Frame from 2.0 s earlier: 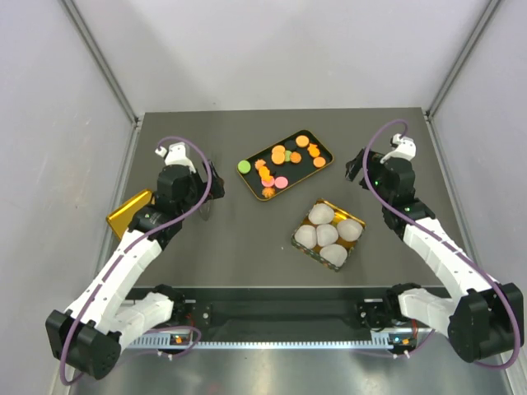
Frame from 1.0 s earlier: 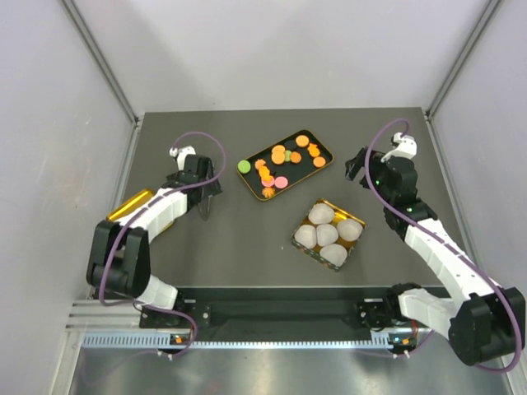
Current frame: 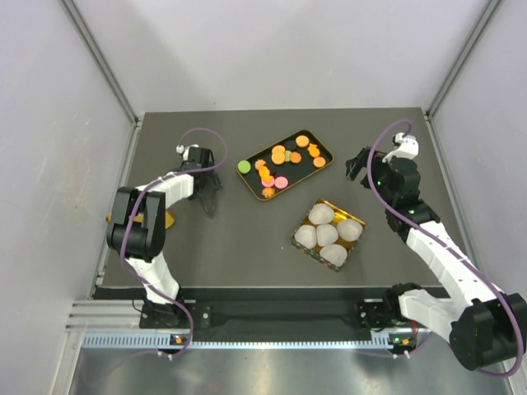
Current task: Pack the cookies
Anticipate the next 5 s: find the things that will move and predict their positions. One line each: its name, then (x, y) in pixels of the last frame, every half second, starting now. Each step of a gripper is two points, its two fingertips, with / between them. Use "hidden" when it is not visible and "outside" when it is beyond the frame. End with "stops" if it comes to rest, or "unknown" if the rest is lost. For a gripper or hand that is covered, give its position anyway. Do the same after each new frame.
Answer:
metal tongs: (206, 190) (206, 191) (208, 187) (209, 176) (225, 174) (246, 177) (254, 180) (256, 182) stops
robot's left gripper: (199, 195)/(216, 188) (194, 198)/(215, 192) (200, 193)/(213, 190) (202, 185)/(216, 183) (212, 173)/(225, 172) (241, 181)/(254, 182) (245, 186)/(259, 188) (246, 190)/(260, 192) stops

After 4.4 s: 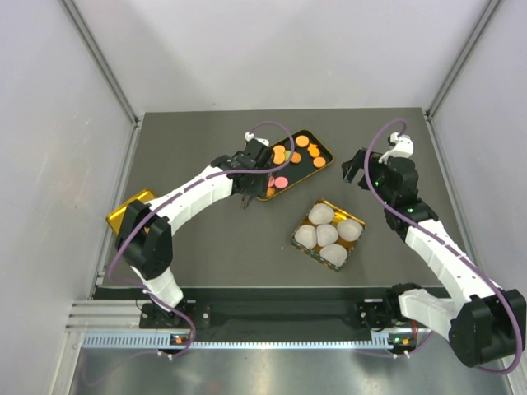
metal tongs: (258, 184) (258, 184) (258, 184) (259, 182) (272, 189) (293, 208) (300, 216) (303, 219) (304, 221) (304, 220) (271, 179)
orange fish-shaped cookie: hidden hidden hidden hidden (298, 178) (311, 190) (318, 201) (320, 206) (321, 211) stops
robot's left gripper: (247, 191)/(261, 193) (247, 191)/(261, 193) (248, 191)/(260, 193) (249, 189)/(260, 191) (260, 190)/(271, 192) (287, 211)/(297, 216) (292, 219)/(302, 224) (294, 224)/(304, 229) (292, 222)/(306, 230) (294, 220)/(308, 228) (259, 181)/(274, 185)

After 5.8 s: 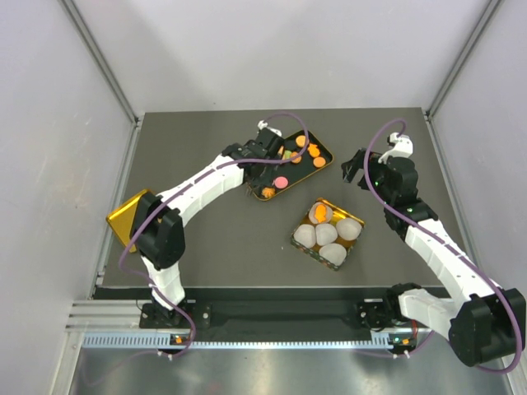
metal tongs: (267, 172) (268, 177) (269, 179) (270, 179) (270, 178) (270, 176) (281, 181) (301, 198) (312, 215) (324, 233) (320, 226)
robot's left gripper: (250, 178)/(264, 182) (250, 181)/(263, 186) (252, 182)/(265, 187) (252, 184)/(264, 189) (253, 183)/(265, 188) (254, 178)/(264, 182) (263, 182)/(272, 187) (294, 205)/(304, 210) (311, 228)/(320, 235) (316, 235)/(327, 242) (316, 232)/(329, 241)
robot's right gripper: (344, 164)/(370, 170) (344, 164)/(370, 170) (344, 164)/(370, 170) (344, 164)/(370, 170) (344, 164)/(370, 170) (344, 164)/(370, 170) (344, 164)/(370, 170) (351, 166)/(378, 173) (363, 165)/(391, 175) stops

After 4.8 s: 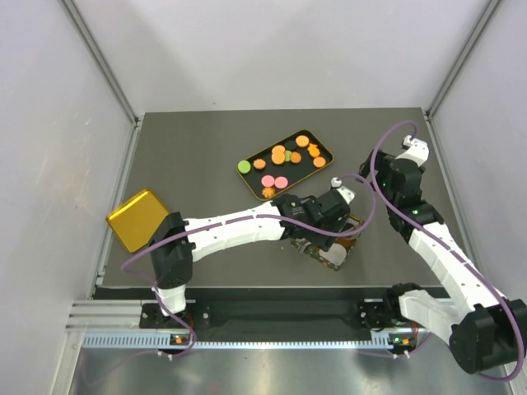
metal tongs: (326, 237) (309, 208) (268, 164) (268, 164) (269, 164) (271, 165) (275, 165) (297, 210) (302, 235) (303, 238) (300, 232)
round orange cookie: (278, 158) (278, 158) (278, 158) (278, 157) (279, 156) (281, 155) (287, 153) (316, 196) (322, 223) (323, 232) (323, 236)
robot's left gripper: (316, 235)/(328, 244) (305, 211)/(318, 219) (253, 169)/(269, 172) (255, 171)/(270, 174) (257, 173)/(271, 175) (258, 172)/(268, 174) (263, 169)/(273, 172) (287, 220)/(297, 226) (291, 235)/(301, 243) (291, 239)/(303, 248) (289, 233)/(302, 242)

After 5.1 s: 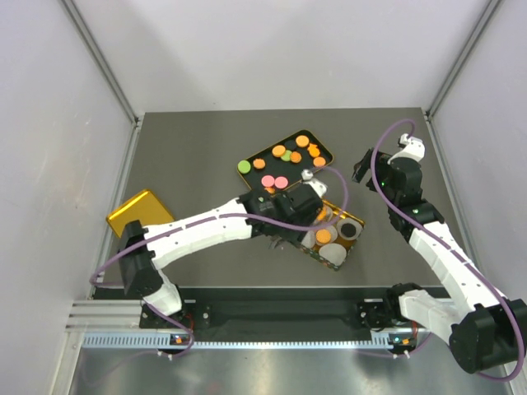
metal tongs: (300, 230) (258, 176) (254, 168) (255, 167) (256, 168) (258, 166) (279, 189) (298, 231) (305, 251) (308, 253) (308, 248)
orange flower-shaped cookie: (259, 164) hidden hidden hidden hidden hidden (314, 188) (324, 221) (331, 246) (331, 250) (331, 253)
robot's left gripper: (286, 228)/(298, 235) (240, 176)/(255, 178) (242, 176)/(257, 178) (244, 176)/(258, 178) (245, 178)/(258, 180) (247, 176)/(257, 178) (268, 182)/(277, 185) (292, 241)/(300, 248) (297, 251)/(305, 258) (297, 252)/(307, 261) (297, 250)/(309, 260)

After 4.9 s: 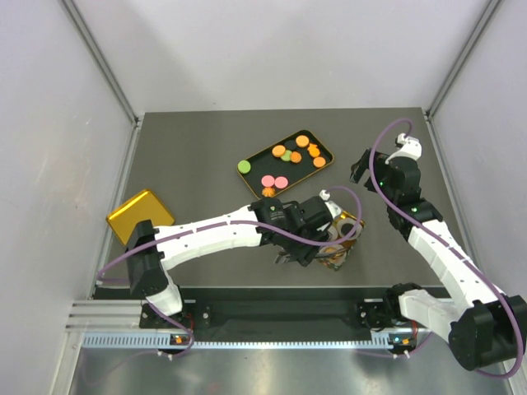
metal tongs: (310, 254) (299, 220) (285, 181) (282, 164) (285, 161) (290, 160) (295, 163) (293, 162) (291, 161) (288, 164) (286, 183)
round orange cookie: (302, 141) (302, 141) (302, 141) (302, 141) (302, 141) (302, 141) hidden hidden hidden (302, 148) (301, 170)
robot's left gripper: (298, 251)/(309, 261) (285, 222)/(297, 229) (260, 168)/(274, 170) (269, 169)/(282, 173) (273, 169)/(286, 173) (276, 167)/(288, 173) (277, 170)/(288, 176) (278, 171)/(287, 176) (280, 171)/(287, 175) (276, 171)/(284, 175) (277, 189)/(285, 194)

